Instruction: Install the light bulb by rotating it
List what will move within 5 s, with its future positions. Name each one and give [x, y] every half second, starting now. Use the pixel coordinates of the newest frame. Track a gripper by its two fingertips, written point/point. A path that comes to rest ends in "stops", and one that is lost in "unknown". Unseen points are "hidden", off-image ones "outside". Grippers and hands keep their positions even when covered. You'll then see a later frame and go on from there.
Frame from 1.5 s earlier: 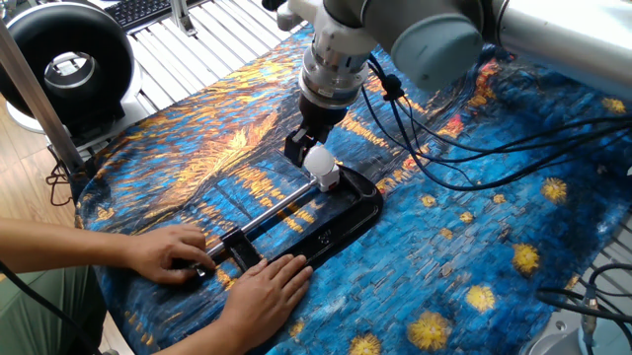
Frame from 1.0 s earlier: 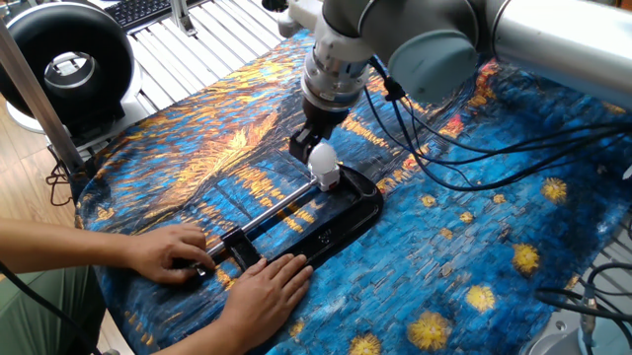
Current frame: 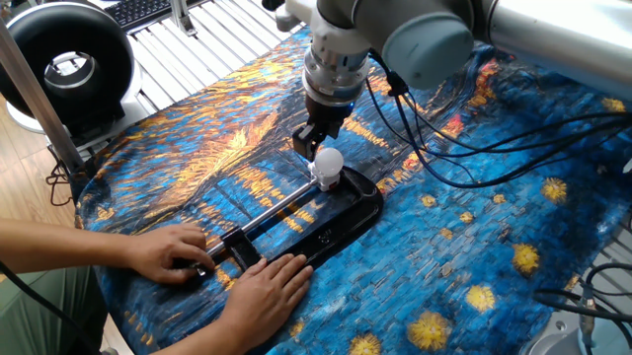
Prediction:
white light bulb: [327, 163] [328, 163] [328, 163] [329, 163] [329, 162] [329, 159] [329, 156] [329, 155] [326, 149] stops
gripper: [309, 158]/[330, 138] [311, 159]/[334, 138] [310, 162]/[333, 141] [311, 163]/[333, 142] [312, 167]/[334, 146] [313, 165]/[333, 146] [316, 160]/[333, 142] [321, 154]/[329, 145] [321, 147]/[321, 147] [322, 144]/[323, 143] [323, 142]/[324, 142]

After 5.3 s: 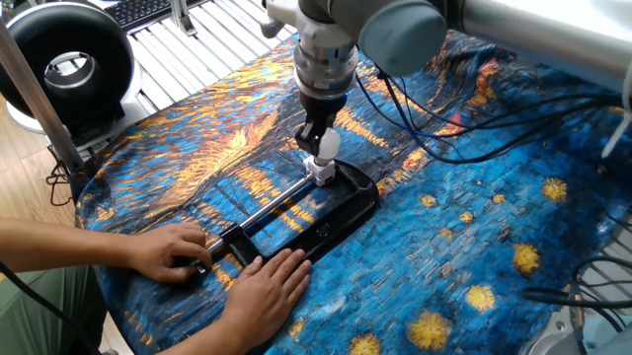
gripper: [322, 142]/[322, 142] [323, 143]/[323, 143] [320, 144]/[320, 144] [320, 145]/[321, 144] [317, 153]/[322, 139] [322, 155]/[327, 132] [328, 155]/[332, 128] [337, 151]/[335, 124] [329, 148]/[320, 120] stops

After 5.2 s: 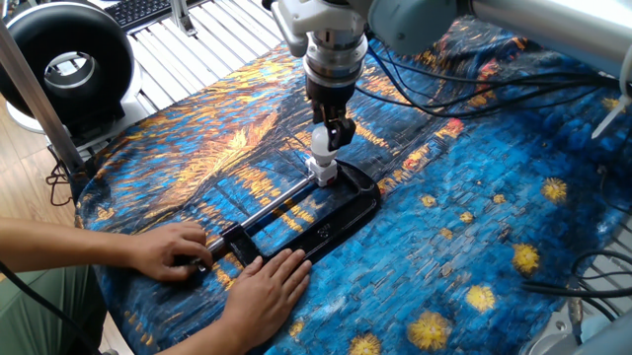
gripper: [333, 149]/[320, 124] [330, 148]/[319, 127] [327, 147]/[320, 131] [325, 149]/[321, 138] [327, 151]/[326, 141] [326, 148]/[328, 140] [324, 146]/[328, 141] [319, 152]/[335, 139] [318, 158]/[339, 138] [324, 155]/[341, 134] [330, 148]/[338, 122]

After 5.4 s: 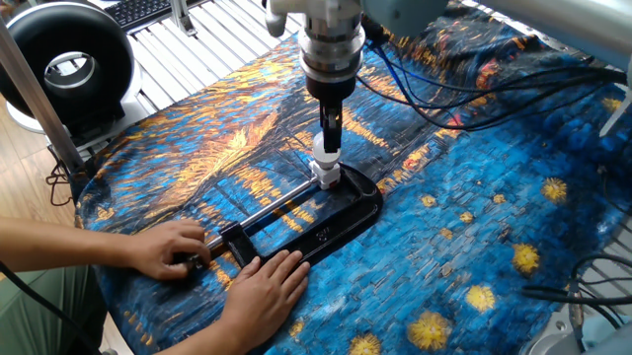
gripper: [331, 150]/[330, 122] [334, 156]/[325, 127] [336, 156]/[324, 127] [334, 156]/[320, 129] [331, 157]/[318, 132] [330, 157]/[317, 132] [333, 161]/[321, 137] [338, 162]/[326, 138] stops

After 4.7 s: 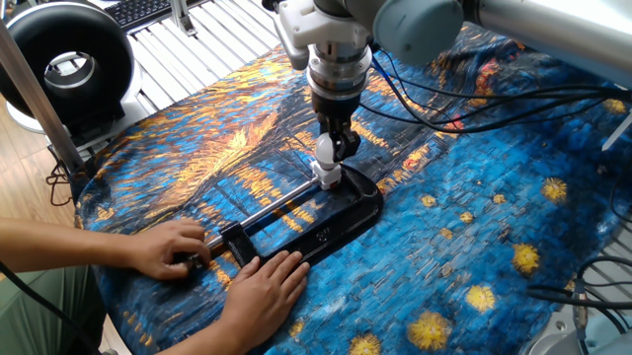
gripper: [338, 161]/[326, 138] [337, 162]/[325, 139] [335, 162]/[324, 139] [333, 160]/[324, 141] [331, 157]/[325, 141] [329, 155]/[324, 142] [330, 151]/[326, 139] [329, 149]/[325, 138] [328, 144]/[325, 134] [325, 143]/[322, 135] [323, 138]/[321, 130]

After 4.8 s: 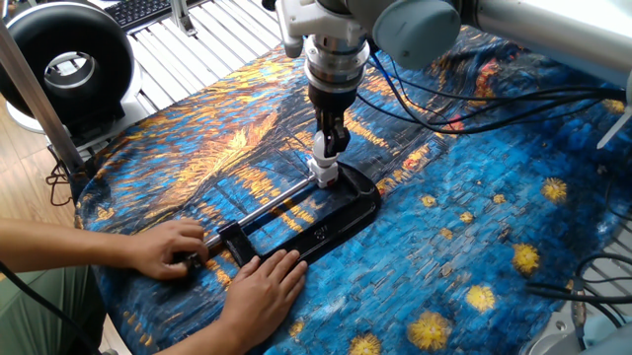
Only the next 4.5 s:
gripper: [325, 142]/[323, 133] [321, 137]/[320, 130] [321, 137]/[322, 132] [317, 130]/[319, 127] [317, 129]/[320, 124] [316, 143]/[330, 127] [315, 150]/[332, 130] [322, 149]/[335, 127] [329, 143]/[337, 119] [338, 132]/[342, 106]

